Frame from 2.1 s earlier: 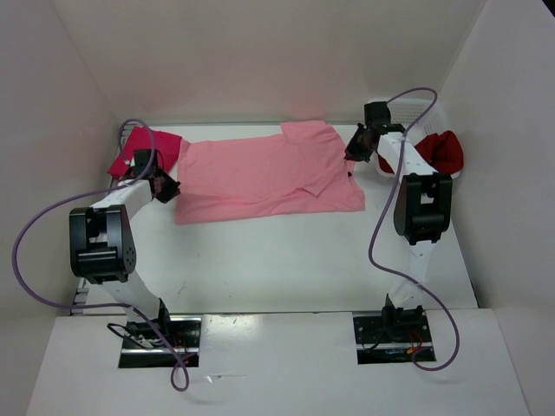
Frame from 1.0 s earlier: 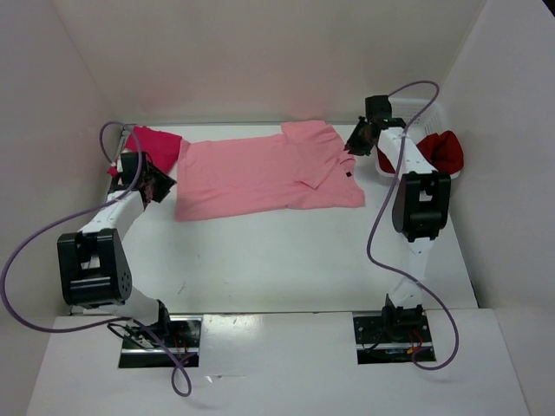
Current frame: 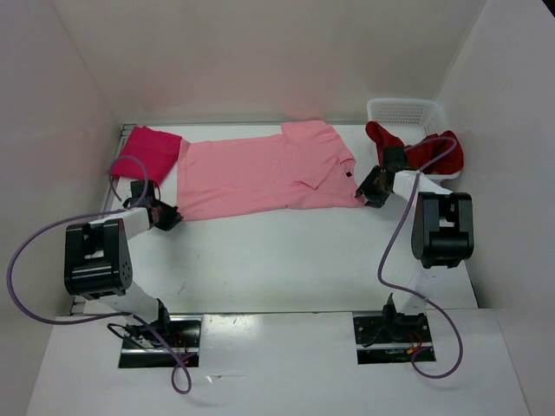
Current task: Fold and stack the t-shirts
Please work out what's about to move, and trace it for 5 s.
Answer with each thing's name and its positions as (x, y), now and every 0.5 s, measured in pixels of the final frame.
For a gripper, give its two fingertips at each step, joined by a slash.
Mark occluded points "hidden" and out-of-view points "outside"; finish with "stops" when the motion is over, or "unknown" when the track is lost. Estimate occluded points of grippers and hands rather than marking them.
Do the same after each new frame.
light pink t-shirt: (271, 172) (272, 174) (278, 182) (278, 193) (283, 209) (283, 209) (283, 209) (283, 209) (282, 208) stops
robot's left gripper: (180, 218)/(180, 218) (180, 215)/(180, 215) (176, 218)/(176, 218) (168, 231)/(168, 231) (156, 251)/(170, 226) (203, 215)/(203, 215) (225, 236)/(225, 236) (219, 240)/(219, 240) (208, 243)/(208, 243) (202, 243)/(202, 242) (184, 243)/(185, 242)
robot's right gripper: (357, 196)/(365, 203) (360, 197)/(360, 197) (378, 210)/(378, 210) (376, 224)/(376, 224) (374, 231)/(382, 240) (333, 229)/(333, 229) (322, 229)/(328, 233) (324, 230)/(329, 234) (322, 231)/(322, 231) (320, 216)/(320, 216) (321, 217)/(322, 218)

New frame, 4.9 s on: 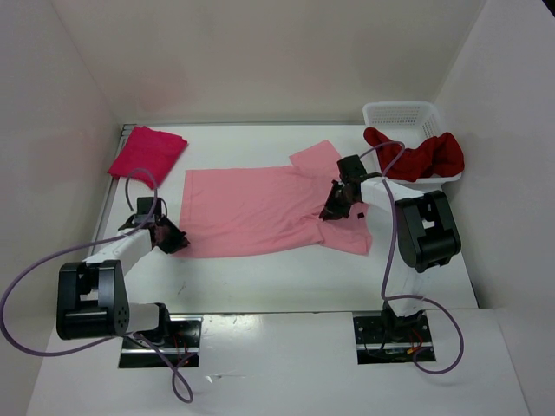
light pink t-shirt: (279, 205) (278, 205) (278, 205) (278, 205) (278, 206) (277, 206) (276, 206) (275, 207) (274, 207) (272, 209) (270, 218)
robot's left gripper: (186, 243)/(187, 242) (178, 242)/(179, 240) (169, 230)/(171, 228) (201, 228)/(202, 227) (206, 243)/(208, 241) (194, 244)/(197, 239) (196, 225)/(197, 224) (201, 197)/(203, 195) (175, 184)/(179, 179) (172, 170)/(178, 164) (169, 171)/(174, 167)
robot's right gripper: (321, 217)/(322, 217) (322, 210)/(322, 210) (302, 197)/(308, 200) (320, 211)/(320, 211) (334, 239)/(334, 239) (352, 243)/(352, 243) (340, 227)/(340, 227) (281, 246)/(281, 246) (260, 239)/(260, 239) (253, 242)/(253, 242) (254, 256)/(256, 256)

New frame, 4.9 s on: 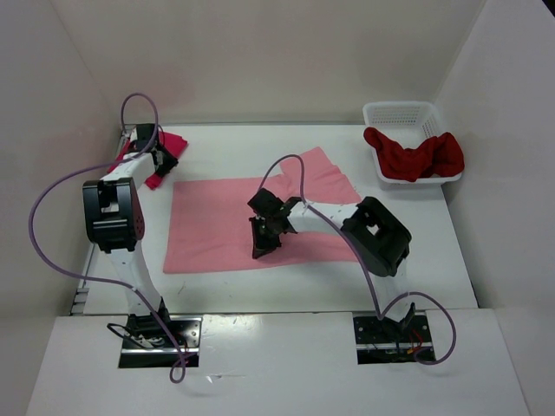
light pink t-shirt: (270, 218) (270, 218) (270, 218) (270, 218) (270, 218) (270, 218) (269, 220) (266, 224) (267, 232) stops
robot's left gripper: (169, 170)/(174, 165) (170, 182)/(175, 178) (171, 182)/(176, 178) (173, 182)/(175, 180) (176, 181)/(176, 181) (180, 183)/(180, 183) (181, 189)/(181, 189) (177, 189)/(177, 189) (169, 204)/(169, 204) (163, 210)/(163, 210) (161, 217)/(165, 213)
robot's right gripper: (254, 256)/(255, 256) (252, 214)/(256, 215) (279, 164)/(286, 166) (302, 145)/(314, 150) (309, 146)/(323, 149) (316, 148)/(317, 149) (323, 152)/(323, 152) (348, 166)/(348, 166) (361, 200)/(361, 200) (366, 221)/(366, 221) (358, 222)/(358, 222)

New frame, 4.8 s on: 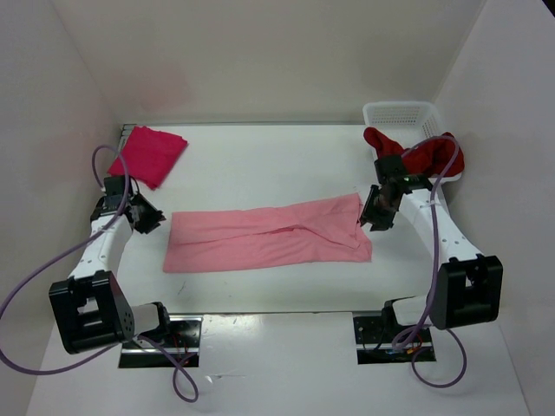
light pink t-shirt: (269, 236) (269, 236) (268, 236) (268, 237) (267, 237) (267, 237) (267, 237) (266, 236) (255, 225) (243, 208) (245, 205)
robot's left gripper: (159, 222)/(163, 219) (182, 217)/(186, 214) (200, 224)/(205, 221) (200, 224)/(204, 221) (201, 223)/(205, 220) (201, 213)/(205, 210) (211, 224)/(215, 221) (197, 225)/(203, 220) (212, 206)/(216, 203) (225, 207)/(229, 205) (229, 199)/(233, 197)
robot's right gripper: (363, 225)/(370, 228) (330, 212)/(333, 213) (314, 211)/(321, 213) (318, 215)/(318, 215) (310, 235)/(310, 235) (302, 236)/(303, 236) (311, 251)/(311, 251) (324, 225)/(324, 225) (297, 184)/(297, 184) (283, 135)/(287, 136) (306, 195)/(306, 195)

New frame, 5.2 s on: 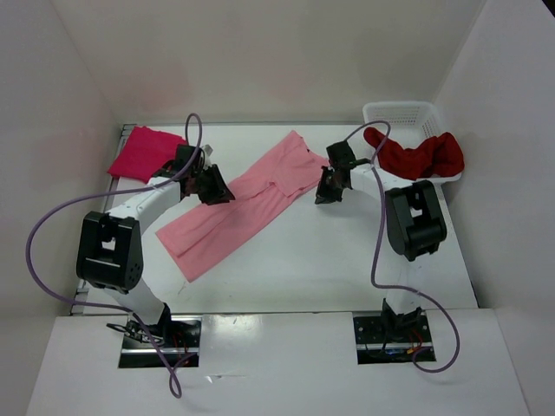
light pink t-shirt: (245, 205) (243, 198) (243, 197) (243, 197) (264, 201) (281, 204) (282, 204) (282, 205) (281, 209) (282, 210) (284, 201)
robot's left gripper: (230, 200)/(234, 198) (232, 204)/(236, 202) (233, 195)/(237, 193) (225, 191)/(231, 188) (222, 205)/(228, 202) (246, 231)/(253, 229) (232, 267)/(237, 266) (240, 276)/(249, 273) (247, 276)/(247, 276) (241, 293)/(241, 293) (243, 234)/(243, 234)
robot's right gripper: (315, 202)/(315, 202) (306, 170)/(306, 170) (299, 176)/(307, 178) (244, 243)/(254, 246) (243, 235)/(243, 235) (306, 239)/(314, 242) (316, 261)/(325, 268) (307, 281)/(314, 286) (309, 285)/(309, 285) (309, 296)/(309, 296) (317, 230)/(317, 230)

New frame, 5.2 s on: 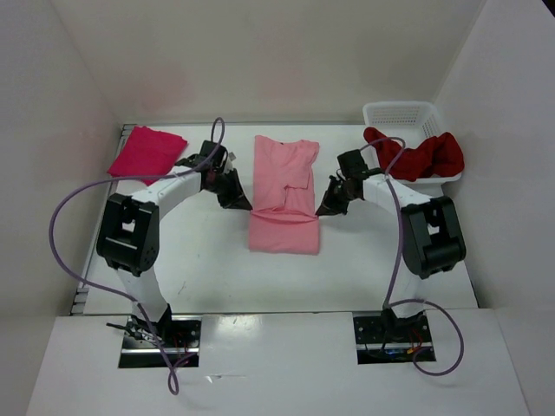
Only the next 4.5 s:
light pink t-shirt: (284, 195) (288, 190) (289, 190) (289, 190) (288, 191) (287, 192) (287, 192) (287, 192) (286, 193) (278, 209)
robot's left gripper: (251, 208)/(251, 208) (248, 196)/(248, 196) (265, 208)/(266, 208) (280, 229)/(281, 229) (275, 238)/(276, 238) (254, 233)/(259, 231) (255, 248)/(261, 245) (257, 245)/(259, 244) (257, 247)/(257, 247) (241, 259)/(241, 259)
robot's right gripper: (318, 214)/(318, 214) (317, 197)/(317, 197) (315, 186)/(322, 189) (296, 199)/(296, 199) (290, 195)/(290, 195) (296, 190)/(296, 190) (320, 237)/(329, 242) (320, 240)/(322, 241) (321, 242)/(321, 242) (316, 258)/(316, 258)

